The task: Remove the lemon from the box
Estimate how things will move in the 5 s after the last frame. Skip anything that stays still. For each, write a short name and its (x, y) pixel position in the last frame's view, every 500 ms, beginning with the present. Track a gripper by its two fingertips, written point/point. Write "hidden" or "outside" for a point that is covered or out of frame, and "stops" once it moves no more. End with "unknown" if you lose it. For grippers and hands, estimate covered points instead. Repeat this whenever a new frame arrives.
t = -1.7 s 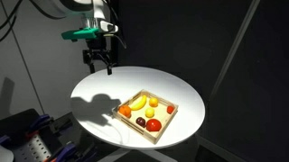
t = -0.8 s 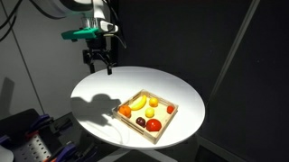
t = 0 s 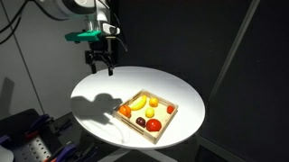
gripper: (110, 76)/(95, 74) (116, 74)/(102, 71) (123, 73)/(110, 70) (131, 75)/(119, 71) (136, 81)/(125, 76) (138, 88)/(127, 82) (139, 93)/(129, 87) (140, 95)/(130, 89) (140, 95)/(129, 89) (140, 96)/(130, 90) (144, 98)/(134, 91)

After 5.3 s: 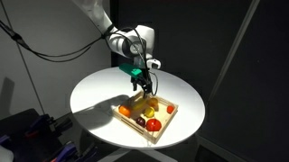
yellow lemon: (150, 112) (150, 112) (150, 112) (150, 112) (150, 112) (150, 112) (150, 112) (150, 112) (150, 112) (151, 112) (151, 105)
gripper: (145, 98)/(135, 91) (149, 99)/(139, 92) (154, 100)/(143, 94) (156, 104)/(144, 97) (156, 107)/(144, 100) (156, 109)/(144, 103) (156, 111)/(145, 104) (157, 113)/(145, 106) (154, 113)/(148, 109) (155, 112)/(149, 108) (155, 105)/(149, 102)

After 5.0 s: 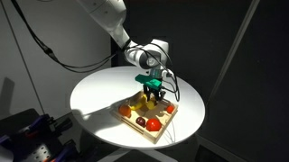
yellow lemon: (151, 105) (145, 98) (139, 90) (133, 84) (126, 84) (122, 86) (121, 89) (121, 91) stops
gripper: (155, 105)/(149, 102) (152, 95)/(145, 92) (144, 87)/(137, 85) (137, 84)/(130, 82) (130, 83)/(123, 81) (126, 85)/(119, 83) (124, 89)/(117, 87) (125, 91)/(118, 89) stops

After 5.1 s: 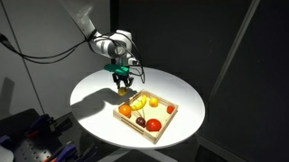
yellow lemon: (122, 91) (119, 90) (116, 88) (114, 90) (114, 91) (115, 91) (115, 93) stops
gripper: (126, 91)/(119, 89) (123, 89)/(117, 87) (119, 87)/(113, 85) (117, 89)/(111, 87) (118, 90)/(111, 89) (118, 91)/(112, 89) (121, 90)/(110, 87) (120, 91)/(109, 87) (120, 87)/(109, 84) (120, 83)/(109, 79) (118, 79)/(108, 76)

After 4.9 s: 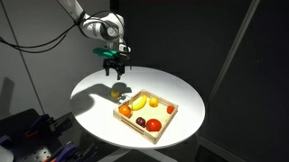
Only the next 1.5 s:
gripper: (118, 80)/(108, 76) (114, 78)/(104, 74) stops

